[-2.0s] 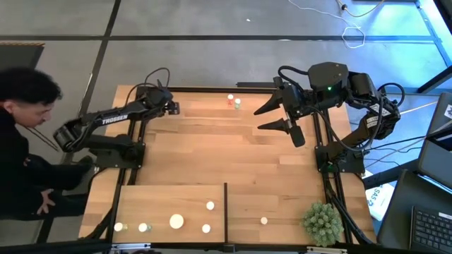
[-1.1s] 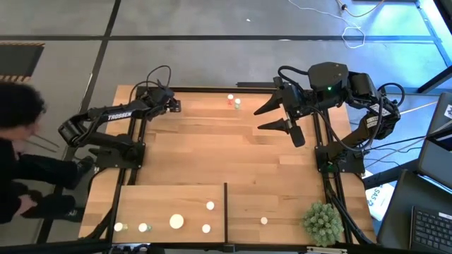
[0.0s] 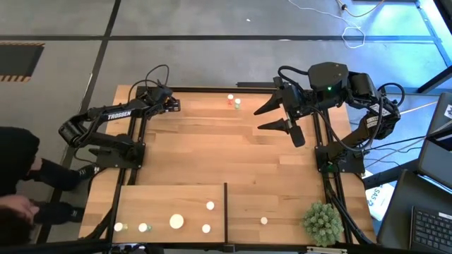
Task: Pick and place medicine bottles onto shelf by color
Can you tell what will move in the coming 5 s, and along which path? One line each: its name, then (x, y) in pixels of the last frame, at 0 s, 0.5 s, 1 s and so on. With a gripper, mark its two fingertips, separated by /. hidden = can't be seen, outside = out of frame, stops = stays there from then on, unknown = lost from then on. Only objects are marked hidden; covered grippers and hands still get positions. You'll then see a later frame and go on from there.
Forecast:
small green bottle with white cap: hidden hidden hidden hidden hidden hidden (174, 109) (172, 113) (161, 128) (153, 144) (148, 157)
robot's left gripper: (163, 104)/(171, 104) (164, 104)/(170, 104) (164, 104)/(170, 104) (165, 104)/(169, 104) (167, 106)/(172, 106) (171, 105)/(175, 106) (172, 103)/(175, 106) (171, 109)/(172, 113) (159, 121)/(159, 126) (154, 138)/(151, 143) (150, 152)/(147, 156)

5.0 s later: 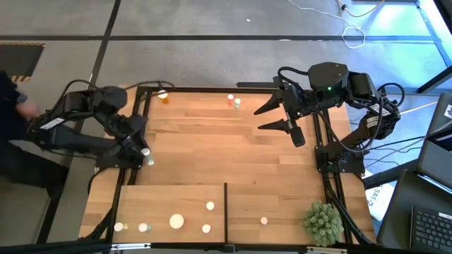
small green bottle with white cap: (148, 157) (151, 164) (150, 177) (150, 189) (149, 197) (148, 204) (148, 205) stops
robot's left gripper: (150, 152)/(147, 156) (154, 161)/(151, 166) (153, 174)/(153, 180) (150, 186)/(151, 192) (146, 199)/(147, 204) (148, 202)/(149, 207) (148, 203)/(149, 208) (148, 202)/(149, 208) (146, 204)/(146, 210) stops
robot's right gripper: (257, 128)/(254, 115) (258, 129)/(254, 116) (261, 135)/(256, 122) (266, 143)/(259, 130) (269, 147)/(261, 134) stops

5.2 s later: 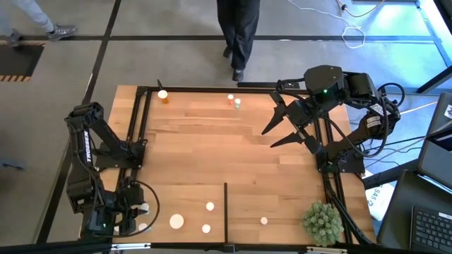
robot's left gripper: (147, 206)/(147, 212) (146, 204)/(146, 211) (147, 204)/(147, 210) (147, 205)/(147, 211) (147, 204)/(147, 213) (147, 205)/(147, 214) (148, 205)/(148, 214) (147, 203)/(147, 212) (150, 193)/(149, 202) (155, 167)/(155, 176) (162, 130)/(165, 138)

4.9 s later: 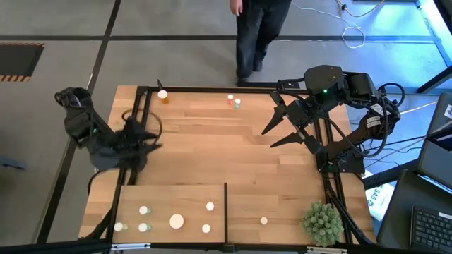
robot's left gripper: (161, 138)/(163, 146) (160, 113)/(166, 119) (154, 111)/(160, 116) (152, 106)/(158, 112) (156, 107)/(162, 113) (154, 104)/(160, 109) (153, 104)/(160, 109) (154, 105)/(160, 110) (157, 103)/(163, 108) stops
robot's right gripper: (270, 147)/(262, 135) (270, 147)/(262, 135) (261, 135)/(255, 122) (244, 92)/(250, 85) (241, 83)/(247, 77) (248, 116)/(249, 109) (258, 106)/(263, 100) (273, 92)/(281, 88) (283, 103)/(291, 99) (286, 106)/(294, 102) (289, 104)/(297, 102)

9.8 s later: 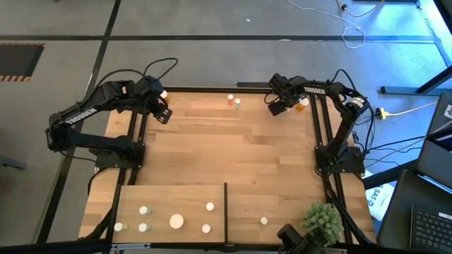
robot's left gripper: (159, 105)/(165, 110) (159, 105)/(165, 110) (159, 105)/(165, 110) (159, 105)/(165, 110) (159, 105)/(165, 110) (159, 105)/(165, 110) (157, 102)/(164, 107) (165, 103)/(169, 109) (187, 100)/(188, 108) (211, 102)/(211, 110) (226, 102)/(226, 109)
robot's right gripper: (284, 108)/(289, 105) (284, 108)/(289, 104) (283, 108)/(289, 105) (284, 109)/(290, 106) (285, 111)/(290, 107) (286, 110)/(289, 107) (286, 114)/(289, 112) (275, 112)/(277, 109) (256, 106)/(258, 103) (243, 112)/(244, 108) (240, 113)/(241, 108)

